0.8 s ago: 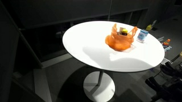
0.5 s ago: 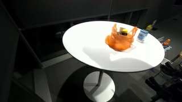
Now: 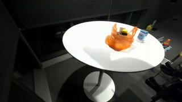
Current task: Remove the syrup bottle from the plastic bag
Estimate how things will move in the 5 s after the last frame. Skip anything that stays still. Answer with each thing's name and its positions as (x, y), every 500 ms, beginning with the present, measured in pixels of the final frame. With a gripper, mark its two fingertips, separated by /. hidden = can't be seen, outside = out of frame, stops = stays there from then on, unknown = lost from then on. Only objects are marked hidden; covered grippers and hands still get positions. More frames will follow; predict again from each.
gripper: outside/(174, 3) outside (155, 1)/(146, 1) (155, 1)/(146, 1) outside (145, 5)/(136, 5) (136, 18)/(128, 19) (132, 25)/(124, 26) (130, 28)/(123, 30) (128, 29)/(121, 31) (126, 31)/(121, 33)

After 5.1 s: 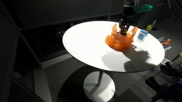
syrup bottle with yellow cap: (123, 38) (123, 36) (126, 26) (133, 12) (138, 14) (135, 21) (131, 26) (128, 31) (128, 32) stops
gripper: (126, 32)/(122, 33) (126, 31)/(122, 32) (130, 20)/(126, 21) (138, 6)/(134, 6) (143, 9)/(139, 9) (139, 17)/(135, 18) (135, 22)/(131, 22) (132, 25)/(129, 26) (132, 24)/(127, 26) (134, 17)/(127, 18) (143, 10)/(135, 10)

